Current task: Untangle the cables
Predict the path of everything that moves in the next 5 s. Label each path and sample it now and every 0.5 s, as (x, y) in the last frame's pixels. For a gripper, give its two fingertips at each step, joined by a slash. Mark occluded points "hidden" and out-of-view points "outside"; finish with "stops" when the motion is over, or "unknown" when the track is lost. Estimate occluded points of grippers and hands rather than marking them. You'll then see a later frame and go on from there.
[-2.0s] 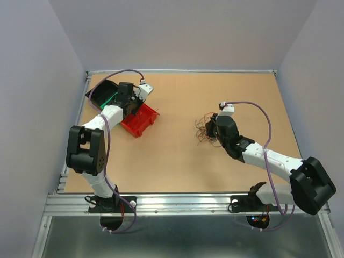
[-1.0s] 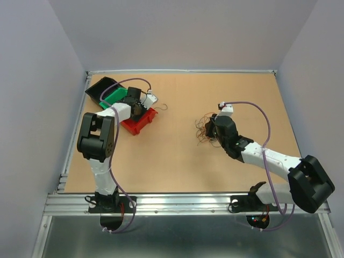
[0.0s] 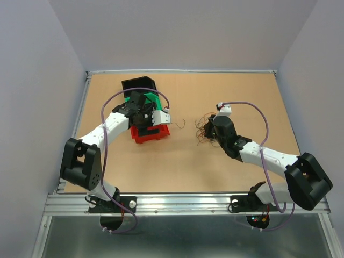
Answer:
tangle of orange and dark cables: (208, 130) (208, 130) (208, 130) (208, 130) (205, 133) (174, 54) (214, 130) (218, 140) stops
thin brown cable: (168, 125) (167, 128) (167, 126) (163, 127) (159, 132) stops
thin dark grey cable: (208, 130) (208, 130) (208, 130) (208, 130) (205, 133) (174, 55) (214, 131) (216, 141) stops
thin dark grey cable: (208, 130) (208, 130) (208, 130) (208, 130) (205, 133) (174, 55) (214, 131) (216, 141) stops
robot's left gripper: (148, 115)/(149, 132) (128, 101)/(139, 115) (120, 106)/(134, 112) (127, 102)/(133, 103) (129, 100)/(141, 105) (117, 68)/(134, 74) (130, 72)/(147, 80) (176, 87)/(187, 104) (199, 117)/(204, 135) (210, 138)/(215, 154) (216, 142)/(218, 149)
robot's right gripper: (205, 125)/(205, 125) (205, 125)/(205, 125) (205, 125)/(205, 125) (205, 124)/(205, 124) (199, 123)/(199, 123) (205, 11)/(205, 11) (225, 142)/(225, 142) (234, 71)/(234, 71) (224, 110)/(241, 115) (239, 110)/(256, 118) (238, 109)/(255, 117)

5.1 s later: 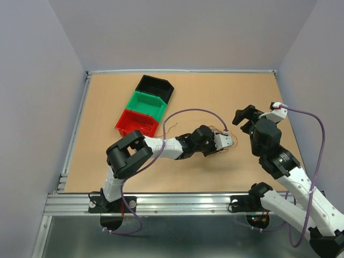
tangle of orange and dark cables: (218, 140) (218, 142) (193, 141) (203, 141) (211, 132) (214, 127) stops
thin dark grey cable: (216, 141) (216, 142) (198, 125) (207, 89) (128, 35) (107, 42) (187, 91) (174, 104) (165, 93) (166, 104) (162, 104)
thin dark grey cable: (216, 141) (216, 142) (193, 140) (204, 140) (213, 132) (214, 128) stops
robot's left gripper: (217, 145)/(218, 149) (215, 142)/(215, 142) (208, 114)/(208, 114) (223, 92)/(223, 92) (81, 1)/(81, 1) (124, 10)/(124, 10) (170, 61)/(170, 61) (156, 76)/(156, 76) (151, 81)/(151, 81) stops
robot's right gripper: (239, 110)/(255, 117) (237, 111)/(253, 118) (204, 126)/(217, 122) (195, 126)/(201, 122) (227, 126)/(229, 128) (222, 113)/(232, 118) (216, 115)/(226, 118) (213, 116)/(223, 118) (208, 120)/(218, 121) (181, 114)/(191, 110) (168, 107)/(176, 102)

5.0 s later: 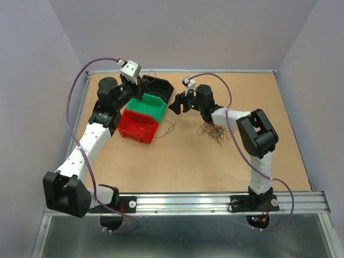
thin dark grey cable: (162, 104) (158, 98) (149, 85) (143, 79) (147, 89) (147, 103) (147, 108) (147, 109) (147, 110) (145, 110) (144, 109)
robot's left gripper: (149, 81)/(149, 81) (144, 81)/(144, 81) (134, 82)/(134, 82) (135, 81)/(135, 81) (140, 90)/(140, 90) (143, 101)/(143, 101) (142, 109)/(142, 109) (134, 98)/(143, 101) (128, 94)/(141, 99) stops
robot's right gripper: (168, 107)/(176, 102) (165, 98)/(165, 98) (150, 70)/(150, 70) (149, 77)/(149, 77) (154, 98)/(154, 98) (148, 113)/(148, 113) (149, 108)/(154, 105) (152, 102)/(161, 98) (153, 120)/(161, 113) (152, 126)/(157, 120) (151, 120)/(152, 119)

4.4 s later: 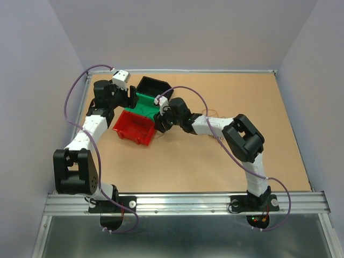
thin brown cable: (156, 132) (155, 132) (155, 132) (155, 132) (156, 132) (156, 132) (156, 132) (156, 132) (156, 135) (155, 135) (147, 131)
robot's left gripper: (127, 93)/(139, 97) (128, 93)/(139, 97) (128, 93)/(139, 97) (125, 93)/(137, 97) (147, 99)/(158, 108) (166, 118)/(174, 128) (172, 118)/(176, 122) (176, 124)/(176, 124) (171, 116)/(179, 127) (170, 124)/(177, 132) (173, 128)/(173, 128)
robot's right gripper: (153, 128)/(158, 122) (150, 121)/(153, 117) (150, 114)/(150, 114) (147, 111)/(152, 107) (171, 108)/(183, 103) (199, 118)/(213, 117) (203, 118)/(217, 117) (203, 119)/(216, 118) stops

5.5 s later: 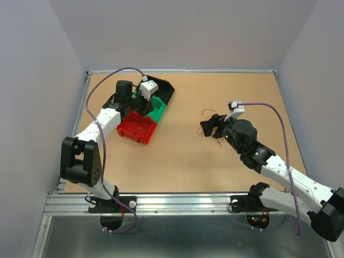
tangle of orange and dark cables: (214, 127) (214, 127) (214, 127) (214, 127) (211, 126) (185, 147) (183, 149) (183, 149) (183, 147) (184, 140) (195, 140)
thin dark grey cable: (214, 128) (214, 128) (214, 128) (214, 128) (211, 126) (185, 147) (183, 150) (183, 150) (184, 142) (198, 88) (184, 60)
robot's left gripper: (154, 109)/(154, 109) (140, 122)/(140, 122) (133, 127)/(134, 128) (130, 110)/(138, 116) (140, 103)/(150, 113) (173, 107)/(180, 119) (178, 118)/(182, 131) (186, 130)/(187, 142) (191, 125)/(191, 125) (209, 54)/(209, 54) (185, 30)/(185, 30)
robot's right gripper: (201, 121)/(214, 119) (199, 123)/(212, 121) (198, 126)/(211, 125) (217, 127)/(226, 129) (216, 127)/(216, 127) (190, 137)/(190, 137) (185, 143)/(185, 143) (185, 144)/(185, 144) (184, 147)/(192, 141) (188, 142)/(191, 141) (210, 132)/(215, 133)

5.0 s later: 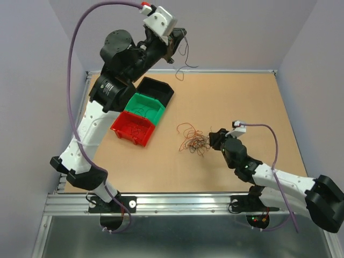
tangle of orange and dark cables: (195, 140) (195, 140) (195, 140) (195, 140) (195, 140) (195, 140) (195, 140) (194, 139) (193, 137) (186, 146) (185, 150)
thin dark grey cable: (184, 60) (158, 80) (150, 88) (142, 80) (143, 90) (143, 103) (143, 108) (143, 109) hidden hidden hidden
robot's left gripper: (185, 30)/(185, 30) (155, 70)/(155, 70) (146, 75)/(146, 75) (140, 57)/(140, 57) (143, 78)/(143, 78) (144, 99)/(144, 99) (137, 102)/(140, 105) (134, 83)/(144, 92) (170, 94)/(179, 104) (185, 118)/(188, 130) (189, 122)/(190, 135)
robot's right gripper: (210, 132)/(215, 133) (214, 130)/(226, 132) (213, 132)/(225, 134) (212, 132)/(224, 134) (211, 132)/(224, 134) (211, 132)/(223, 134) (207, 137)/(220, 138) (203, 137)/(213, 137) (207, 133)/(207, 133) (191, 133)/(191, 133) (191, 133)/(191, 133)

